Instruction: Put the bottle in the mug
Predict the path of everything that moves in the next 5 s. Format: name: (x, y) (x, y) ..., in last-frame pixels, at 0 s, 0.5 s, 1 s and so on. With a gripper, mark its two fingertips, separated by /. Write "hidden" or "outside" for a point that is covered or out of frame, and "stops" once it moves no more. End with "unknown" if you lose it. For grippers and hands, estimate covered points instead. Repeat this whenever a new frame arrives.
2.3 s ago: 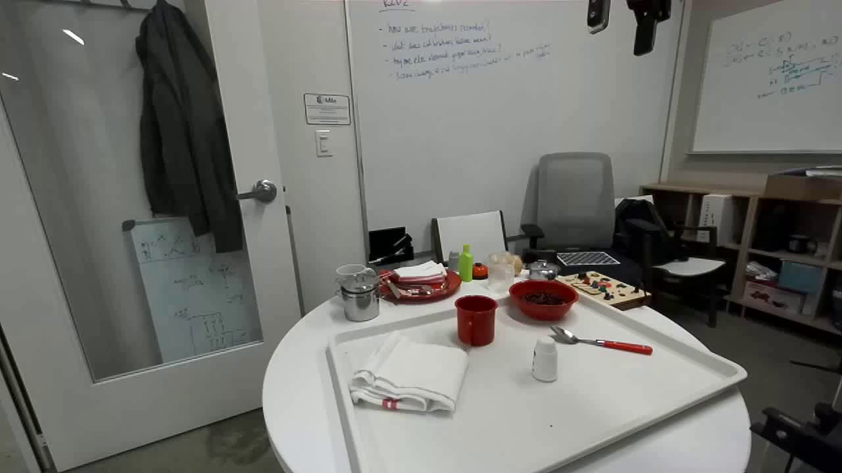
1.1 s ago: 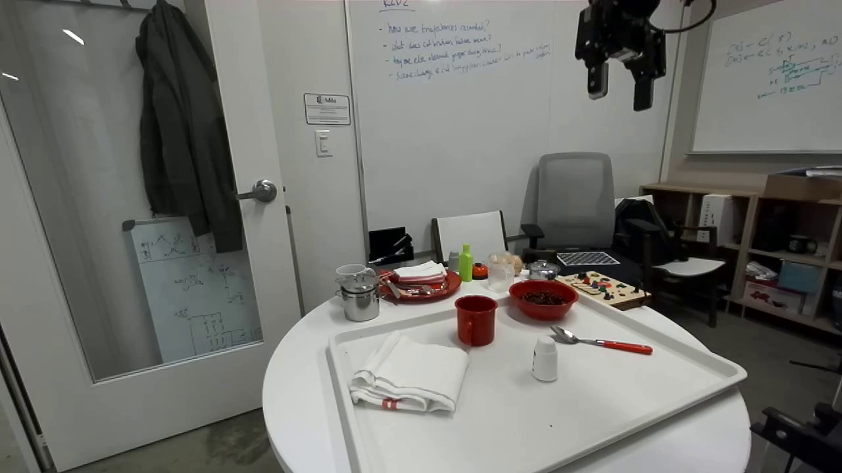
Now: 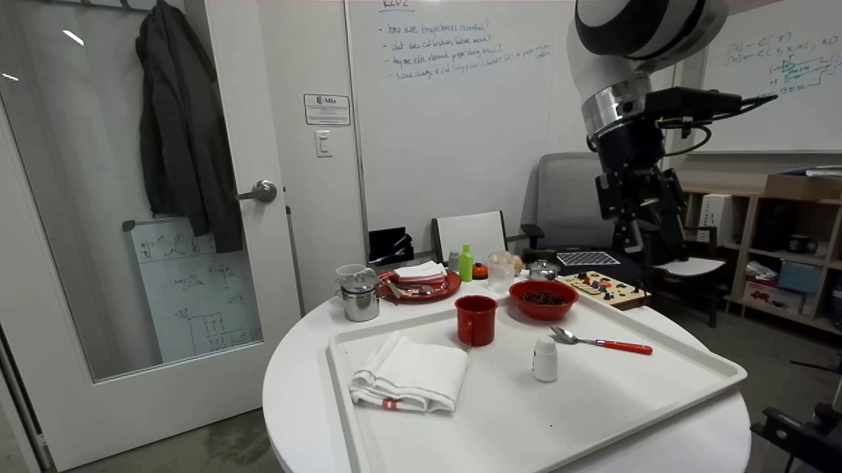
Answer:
small white bottle: (545, 360) (545, 360) (545, 360) (545, 360) (545, 360) (545, 360) (545, 360) (544, 357) (532, 359) (524, 352) (514, 316)
gripper: (676, 243)/(637, 253) (669, 243)/(630, 252) (652, 312)/(612, 327) (642, 333)/(601, 349) (610, 333)/(571, 351) (607, 326)/(571, 348) (610, 339)/(574, 360) (577, 357)/(543, 377) (540, 362)/(516, 378) (533, 365)/(519, 375) (522, 321)/(507, 330)

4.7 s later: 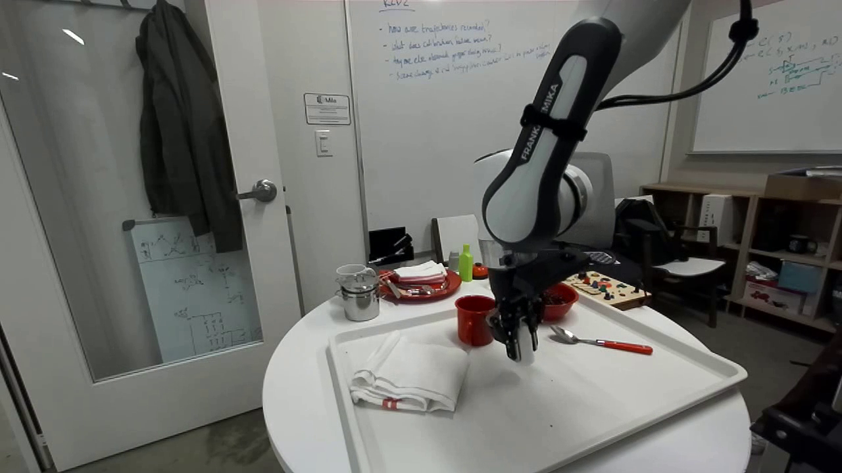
small white bottle: (522, 343) (507, 298) (495, 279) (485, 266) (476, 258) (472, 261) (474, 276) (479, 288) (481, 297) (480, 300) (479, 318)
gripper: (530, 352)/(515, 361) (514, 304)/(498, 312) (505, 291)/(489, 299) (496, 257)/(481, 264) (489, 250)/(474, 256) (482, 274)/(467, 281) (489, 279)/(474, 286) (495, 292)/(480, 299) (491, 305)/(477, 312) stops

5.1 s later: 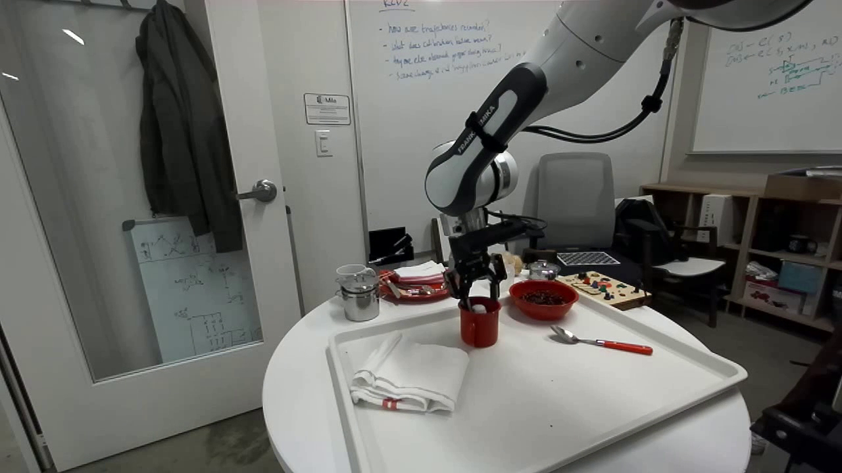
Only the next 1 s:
gripper: (496, 302)/(471, 314) (498, 298)/(468, 311) (493, 257)/(460, 270)

